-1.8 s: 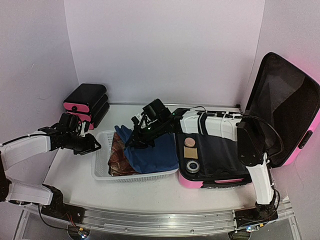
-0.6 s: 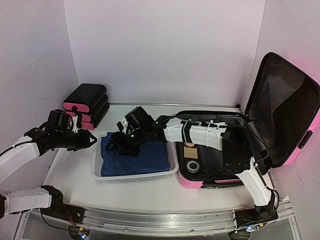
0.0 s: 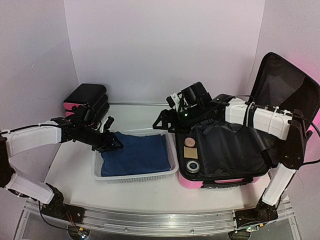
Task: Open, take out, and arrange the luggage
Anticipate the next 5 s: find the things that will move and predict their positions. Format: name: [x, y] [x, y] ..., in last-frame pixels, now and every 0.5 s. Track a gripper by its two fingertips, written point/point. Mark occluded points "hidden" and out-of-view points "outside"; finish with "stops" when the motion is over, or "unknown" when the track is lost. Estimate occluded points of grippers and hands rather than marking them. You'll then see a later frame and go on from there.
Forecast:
blue folded garment: [135, 155] [134, 155] [134, 155] [132, 147] [129, 133] [133, 116] [142, 106] [146, 106] stops
white plastic basket: [134, 156] [134, 156] [134, 156] [132, 148] [130, 135] [134, 119] [141, 110] stops
robot's left gripper: [117, 148]/[122, 146] [110, 147]/[121, 145] [88, 152]/[98, 148] [97, 153]/[99, 152] [96, 147]/[98, 145] [107, 122]/[108, 120] [125, 121]/[125, 119] [141, 128]/[152, 116] [88, 113]/[104, 107] [69, 102]/[81, 96] [66, 90]/[81, 85]
robot's right gripper: [153, 128]/[168, 131] [158, 138]/[173, 139] [166, 137]/[183, 135] [174, 137]/[192, 135] [177, 136]/[196, 132] [179, 138]/[197, 134] [180, 137]/[199, 133] [182, 139]/[200, 135] [182, 140]/[201, 136] [183, 142]/[201, 139] [183, 143]/[201, 139]

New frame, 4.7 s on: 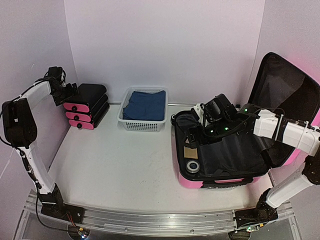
black and pink drawer organizer: [86, 106] [87, 106] [90, 107] [95, 107] [95, 107] [99, 106] [103, 106] stops
robot's left gripper: [65, 101]/[79, 94] [67, 90]/[82, 86] [73, 97]/[87, 91] [81, 101]/[97, 93] [72, 106]/[83, 94] [79, 110]/[85, 100] [87, 109]/[94, 101] [80, 92]/[91, 86] [82, 108]/[92, 97] [90, 112]/[96, 100] [91, 108]/[94, 100]
robot's right gripper: [184, 142]/[202, 139] [183, 143]/[201, 139] [177, 143]/[195, 140] [152, 126]/[169, 127] [131, 111]/[146, 116] [137, 115]/[152, 120] [140, 114]/[156, 119] [146, 120]/[162, 123] [148, 122]/[164, 126] stops

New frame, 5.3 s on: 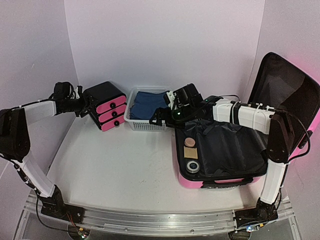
robot's left gripper: [92, 109]/[99, 101] [93, 96]/[101, 94] [105, 100]/[114, 99] [105, 103]/[116, 106] [102, 98]/[113, 101] [98, 95]/[110, 98] [102, 100]/[113, 103] [103, 100]/[114, 104] [102, 106]/[112, 110] [98, 102]/[110, 103] [96, 83]/[109, 81]
robot's right gripper: [150, 122]/[166, 125] [150, 123]/[166, 126] [153, 125]/[169, 127] [154, 126]/[170, 129] [154, 126]/[170, 129] [154, 127]/[170, 129] [154, 128]/[170, 131] [155, 128]/[171, 131] [154, 128]/[170, 131] [154, 128]/[170, 131] [153, 125]/[169, 128]

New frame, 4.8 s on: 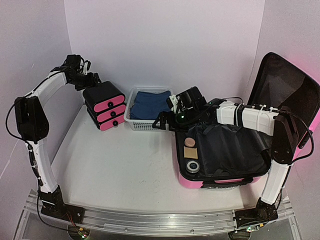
black and pink drawer organizer: [105, 106] [105, 106] [103, 107] [94, 110] [91, 111] stops
robot's left gripper: [89, 86]/[102, 84] [114, 82]/[127, 84] [122, 89]/[132, 93] [111, 99]/[122, 105] [88, 108]/[102, 111] [72, 115]/[82, 110] [79, 114]/[85, 109] [80, 113]/[85, 109] [82, 113]/[86, 110] [80, 117]/[84, 114] [76, 126]/[81, 121]

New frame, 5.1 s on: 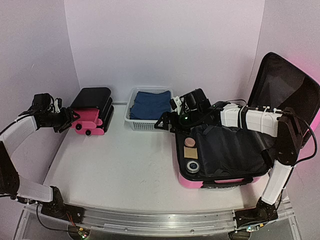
black and pink drawer organizer: [90, 112] [90, 112] [90, 112] [90, 111] [90, 115] [92, 121] [98, 133] [102, 140] stops
robot's left gripper: [71, 124]/[79, 116] [74, 104]/[77, 94] [82, 112]/[81, 101] [84, 107]/[84, 100] [83, 99]/[82, 97] [87, 111]/[87, 108] [87, 124]/[87, 122] [95, 138]/[94, 130] [88, 142]/[91, 130] [71, 131]/[82, 126] [73, 121]/[81, 113]
robot's right gripper: [155, 127]/[170, 131] [155, 126]/[170, 131] [156, 126]/[171, 131] [156, 126]/[171, 130] [156, 126]/[171, 130] [157, 127]/[172, 131] [157, 128]/[172, 132] [156, 132]/[171, 136] [149, 137]/[165, 138] [132, 148]/[149, 142] [113, 193]/[120, 179]

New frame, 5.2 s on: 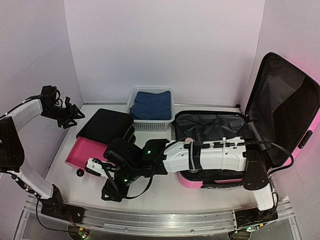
black and pink drawer organizer: [103, 141] [103, 140] [105, 137] [108, 136] [110, 136] [110, 138] [110, 140] [119, 143] [122, 143] [115, 143] [109, 143]
robot's left gripper: [77, 123]/[84, 116] [79, 126]/[85, 120] [80, 130]/[87, 124] [84, 133]/[91, 127] [89, 95]/[98, 90] [102, 100]/[112, 98] [99, 113]/[108, 111] [101, 127]/[110, 124] [96, 125]/[106, 123] [99, 122]/[108, 118] [94, 126]/[103, 122]
robot's right gripper: [104, 198]/[109, 185] [97, 186]/[101, 179] [105, 171]/[111, 165] [122, 147]/[134, 141] [131, 153]/[149, 146] [123, 153]/[140, 151] [127, 148]/[144, 148] [146, 137]/[162, 140] [156, 139]/[172, 137] [146, 142]/[154, 138] [133, 141]/[137, 139]

